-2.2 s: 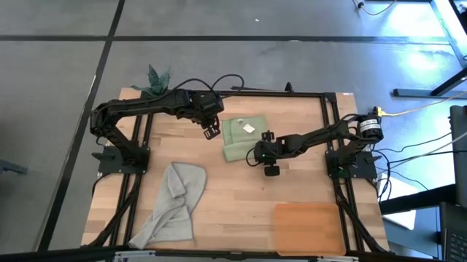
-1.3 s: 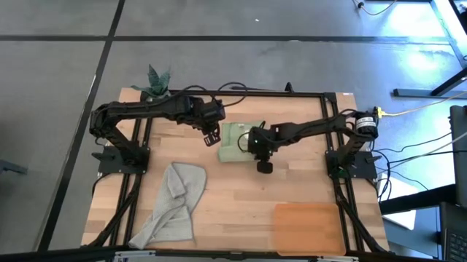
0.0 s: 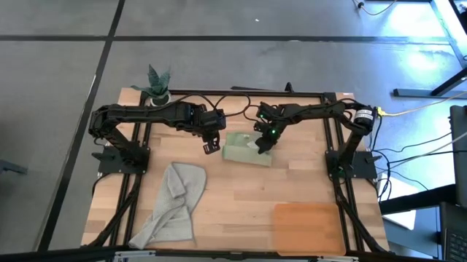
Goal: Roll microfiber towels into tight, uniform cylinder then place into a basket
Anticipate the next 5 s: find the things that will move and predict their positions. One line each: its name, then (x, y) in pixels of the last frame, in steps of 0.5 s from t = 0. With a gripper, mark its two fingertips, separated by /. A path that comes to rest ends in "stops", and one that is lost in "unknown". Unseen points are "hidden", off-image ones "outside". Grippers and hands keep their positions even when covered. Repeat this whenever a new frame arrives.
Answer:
green microfiber towel: (247, 148) (249, 144) (248, 144) (249, 142) (250, 140) (249, 139) stops
robot's right gripper: (259, 153)/(259, 153) (260, 147)/(260, 147) (259, 147)/(260, 146) (259, 143)/(262, 141) (260, 141)/(263, 139) (258, 139)/(261, 137) (256, 129)/(259, 127) (250, 138)/(252, 135) (232, 143)/(233, 139) (233, 144)/(234, 139) (240, 144)/(240, 139)

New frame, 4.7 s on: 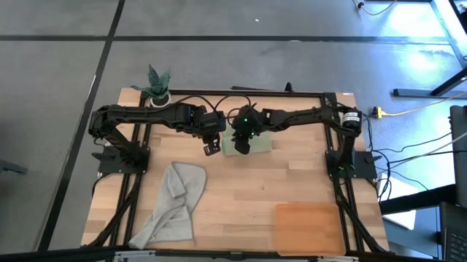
green microfiber towel: (246, 139) (246, 139) (246, 139) (246, 138) (246, 138) (247, 139) (247, 142) (247, 146) (248, 151) (249, 157) (250, 158)
robot's right gripper: (232, 140)/(233, 135) (246, 150)/(246, 145) (252, 151)/(251, 146) (256, 152)/(255, 147) (257, 150)/(257, 147) (256, 154)/(256, 153) (256, 159)/(256, 159) stops

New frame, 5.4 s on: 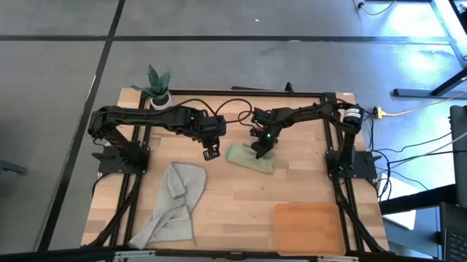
green microfiber towel: (250, 158) (251, 156) (250, 154) (248, 153) (249, 152) (250, 149) (251, 147) stops
robot's right gripper: (257, 158)/(257, 158) (257, 158)/(257, 158) (253, 153)/(256, 152) (256, 142)/(259, 140) (249, 156)/(251, 153) (251, 153)/(252, 149) (252, 149)/(253, 145) (254, 151)/(256, 147) (248, 140)/(249, 136) (252, 135)/(254, 131) (254, 135)/(255, 131)

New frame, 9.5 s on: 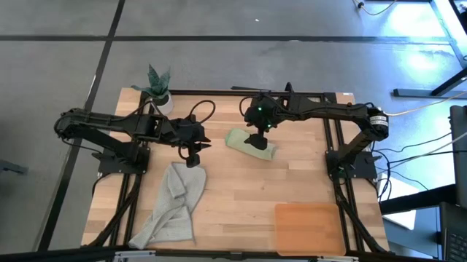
robot's right gripper: (244, 142)/(247, 126) (249, 144)/(254, 129) (254, 149)/(261, 135) (249, 143)/(256, 128) (244, 148)/(250, 132) (247, 152)/(254, 137) (248, 155)/(255, 141) (248, 155)/(253, 141) stops

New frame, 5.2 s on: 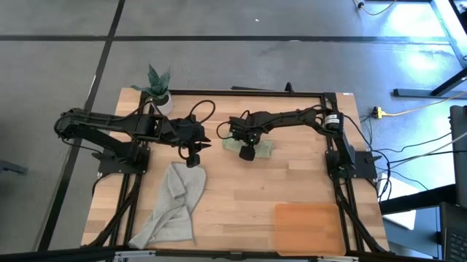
green microfiber towel: (247, 145) (247, 145) (247, 145) (247, 145) (247, 146) (247, 146) (252, 145) (271, 162) (296, 193) (302, 213) (306, 229)
robot's right gripper: (247, 154)/(250, 144) (248, 152)/(249, 146) (248, 151)/(249, 146) (247, 151)/(249, 146) (247, 152)/(249, 146) (246, 152)/(248, 147) (252, 150)/(255, 144) (270, 159)/(271, 155) (295, 199)/(295, 194) (307, 224)/(306, 218) (306, 231)/(305, 225)

